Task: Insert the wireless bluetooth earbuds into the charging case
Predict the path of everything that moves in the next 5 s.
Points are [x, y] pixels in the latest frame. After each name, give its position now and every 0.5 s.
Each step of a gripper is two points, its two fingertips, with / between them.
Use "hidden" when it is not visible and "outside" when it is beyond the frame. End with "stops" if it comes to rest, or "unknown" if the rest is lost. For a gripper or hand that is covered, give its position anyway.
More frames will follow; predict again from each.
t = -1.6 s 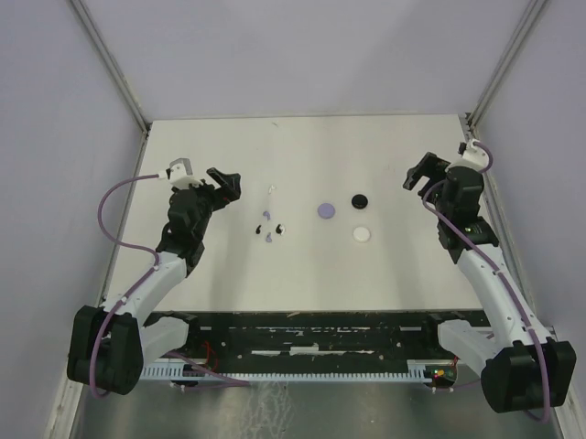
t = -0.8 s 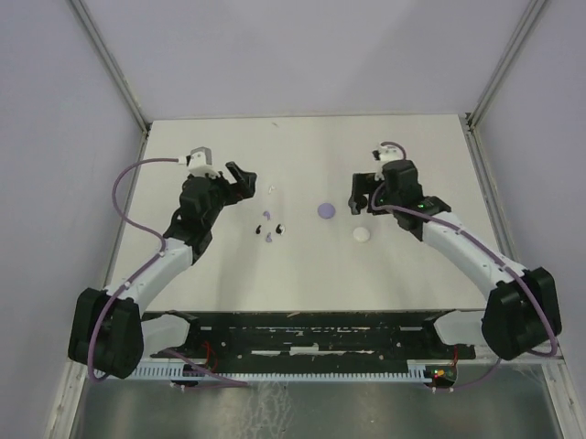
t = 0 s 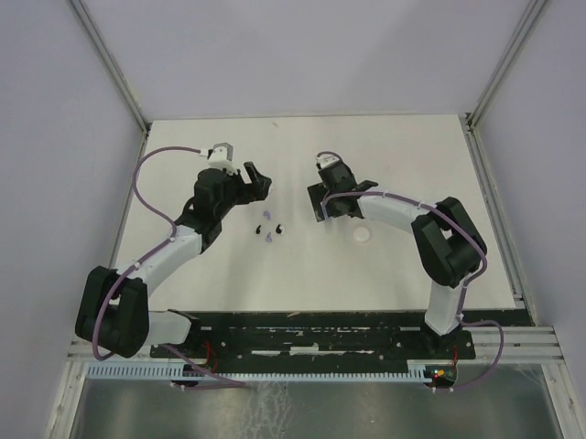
purple charging case: [326, 210] hidden hidden [315, 203] [311, 207] [309, 209] [309, 211] [309, 212] [309, 210] [311, 206] [312, 203]
robot's left gripper: [245, 183]/[269, 180] [245, 183]/[270, 180] [245, 183]/[270, 180] [272, 191]/[290, 189] [296, 200]/[299, 196] [299, 203]/[301, 199] [305, 209]/[308, 204] [307, 209]/[309, 206] [307, 207]/[309, 205] [308, 203]/[309, 201] [307, 197]/[308, 195]
robot's right gripper: [321, 214]/[347, 205] [319, 215]/[339, 209] [323, 212]/[333, 209] [315, 206]/[327, 198] [307, 212]/[317, 202] [306, 216]/[316, 206] [306, 218]/[315, 208] [306, 219]/[315, 209] [307, 218]/[316, 208] [309, 206]/[333, 189] [324, 199]/[352, 191]

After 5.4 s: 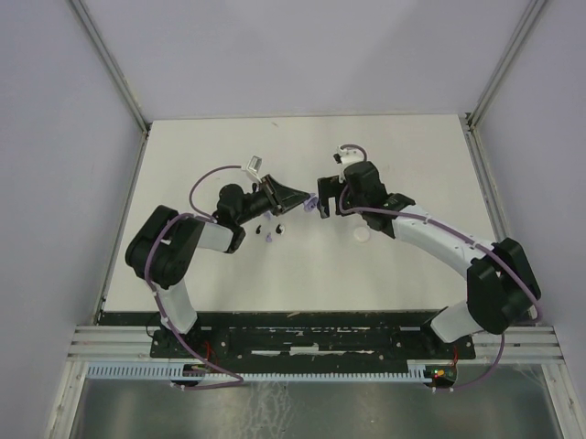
purple charging case: [311, 203] [287, 192] [244, 192] [218, 194] [216, 195] [214, 196] [212, 196] [214, 195] [229, 189] [271, 184] [293, 194]
robot's left gripper: [308, 197]/[309, 196] [282, 187]/[282, 185] [236, 191]/[235, 188] [210, 192]/[208, 189] [206, 193]/[204, 190] [206, 195]/[204, 192] [205, 195]/[203, 192] [205, 196]/[204, 192] [222, 188]/[220, 185] [267, 180]/[266, 176] [291, 193]/[290, 189]
robot's right gripper: [319, 205]/[347, 198] [320, 209]/[347, 202] [281, 216]/[300, 208] [269, 212]/[283, 203] [261, 214]/[272, 206] [262, 216]/[272, 209] [263, 215]/[270, 211] [266, 213]/[267, 212] [287, 198]/[288, 196] [305, 193]/[306, 192] [304, 189]/[306, 187]

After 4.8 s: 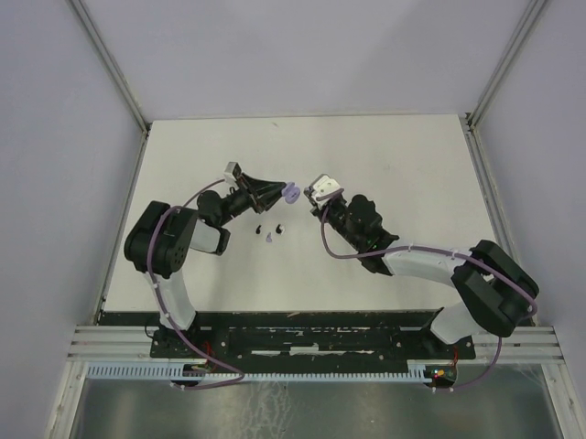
purple charging case: [291, 193] [298, 196] hidden [303, 196] hidden hidden hidden hidden hidden [307, 194] [308, 192]
robot's left gripper: [287, 188]/[285, 184] [294, 192]/[293, 188] [301, 193]/[299, 189] [301, 194]/[299, 189] [302, 194]/[301, 190] [303, 194]/[301, 190] [303, 194]/[301, 189] stops

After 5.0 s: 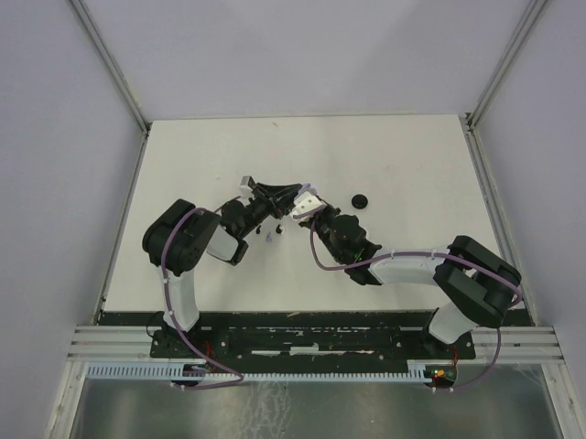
robot's right gripper: [304, 195]/[307, 192] [303, 197]/[307, 193] [298, 202]/[307, 193] [298, 187]/[319, 172] [322, 176]/[351, 165] [332, 182]/[364, 173] [335, 188]/[366, 179] [318, 194]/[348, 185] [316, 197]/[346, 188] [316, 196]/[346, 188] [319, 191]/[349, 183]

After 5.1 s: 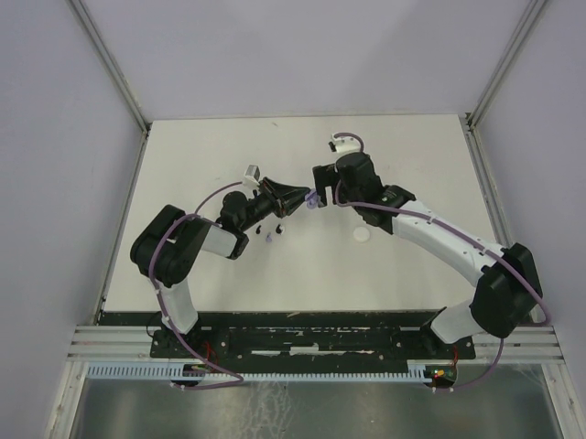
robot's right gripper: [320, 190]/[350, 183] [323, 190]/[346, 182] [312, 203]/[330, 192] [309, 206]/[323, 197] [311, 205]/[323, 197] [311, 204]/[320, 198] [312, 202]/[317, 200] [315, 198]/[318, 196] [317, 193]/[320, 191] stops

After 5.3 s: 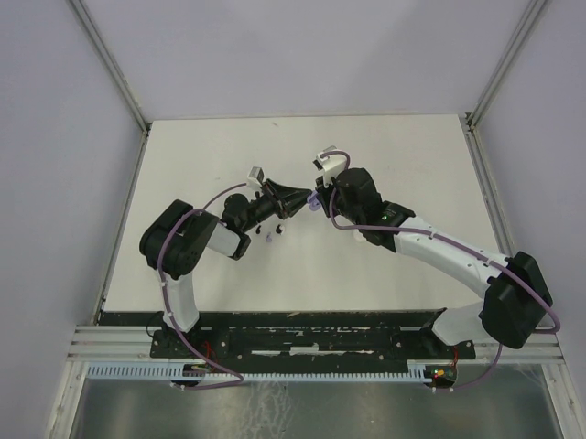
robot's right gripper: [319, 195]/[321, 193] [318, 196]/[321, 194] [317, 196]/[320, 194] [316, 196]/[325, 192] [315, 197]/[327, 191] [314, 193]/[331, 184] [322, 191]/[343, 183] [319, 197]/[339, 187] stops

